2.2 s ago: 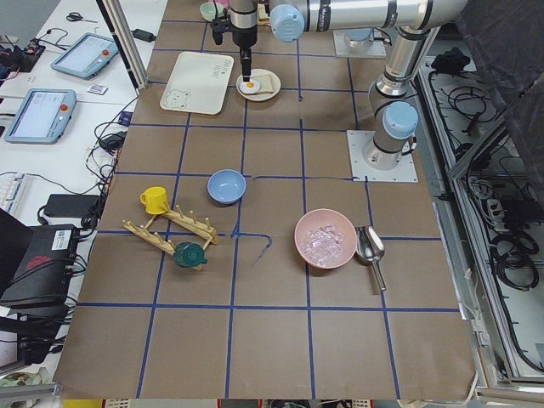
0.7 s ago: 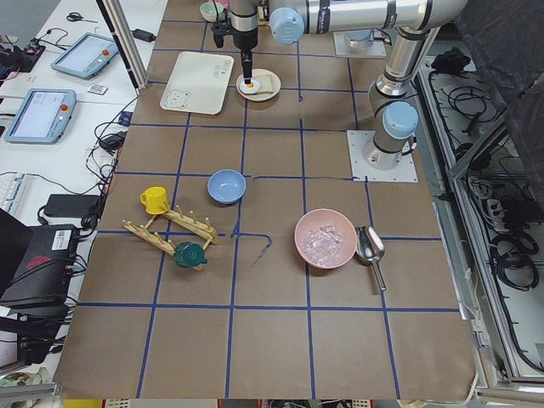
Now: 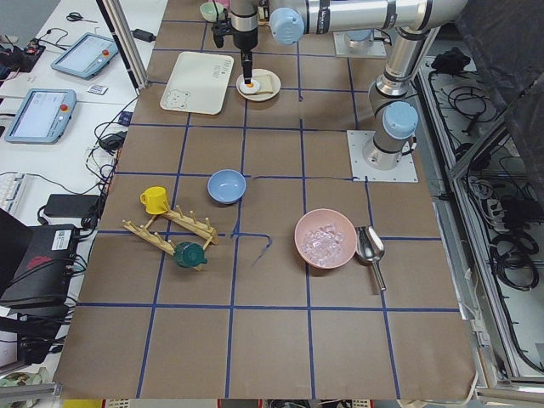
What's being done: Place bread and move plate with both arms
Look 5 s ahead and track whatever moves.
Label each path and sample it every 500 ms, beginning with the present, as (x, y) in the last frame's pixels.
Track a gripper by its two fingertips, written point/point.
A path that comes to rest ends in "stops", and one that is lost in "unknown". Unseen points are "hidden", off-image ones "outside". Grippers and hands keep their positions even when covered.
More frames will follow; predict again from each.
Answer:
brown-crusted bread slice: (265, 13) hidden hidden hidden hidden (258, 58) (258, 67) (258, 77) stops
right gripper: (260, 14)/(260, 10) outside outside outside outside (254, 58)/(254, 54) (255, 67)/(255, 63) (255, 76)/(255, 72) outside outside outside

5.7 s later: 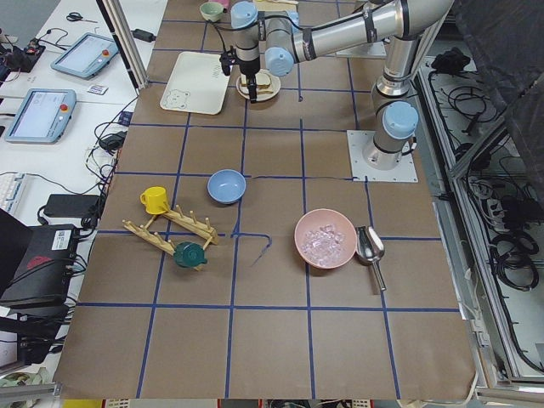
brown-crusted bread slice: (258, 79) (258, 79) (258, 79) (258, 79) (258, 79) (255, 77) (249, 74) (237, 72) (219, 70) (201, 69) (194, 70)
round cream plate: (258, 85) (258, 85) (258, 85) (258, 86) (258, 86) (255, 84) (251, 79) (239, 77) (222, 77) (205, 77) (199, 78)
pale bread slice: (262, 84) hidden hidden hidden hidden hidden (252, 77) hidden hidden hidden (202, 79)
fried egg: (250, 86) hidden hidden hidden hidden hidden hidden hidden hidden hidden (191, 80)
left gripper: (253, 103)/(252, 96) (254, 107)/(253, 100) (256, 108)/(254, 101) (257, 107)/(256, 101) (259, 105)/(257, 100) (255, 100)/(254, 97) (250, 94)/(249, 91) (236, 92)/(236, 89) (218, 92)/(218, 89) (200, 93)/(200, 89) (193, 95)/(193, 91)
right gripper: (254, 67)/(254, 61) (256, 72)/(256, 66) (257, 74)/(257, 69) (257, 75)/(257, 70) (257, 75)/(257, 72) (255, 72)/(255, 69) (251, 67)/(251, 64) (241, 65)/(241, 62) (226, 65)/(226, 62) (211, 65)/(211, 61) (205, 66)/(205, 62)

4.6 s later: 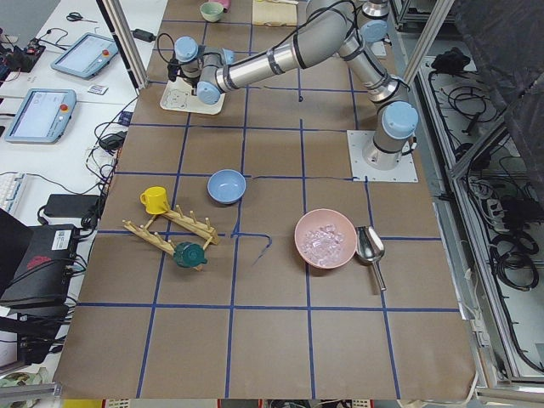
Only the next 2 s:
left gripper: (195, 93)/(195, 89) (195, 95)/(195, 90) (208, 91)/(207, 85) (222, 86)/(220, 80) (232, 83)/(230, 76)

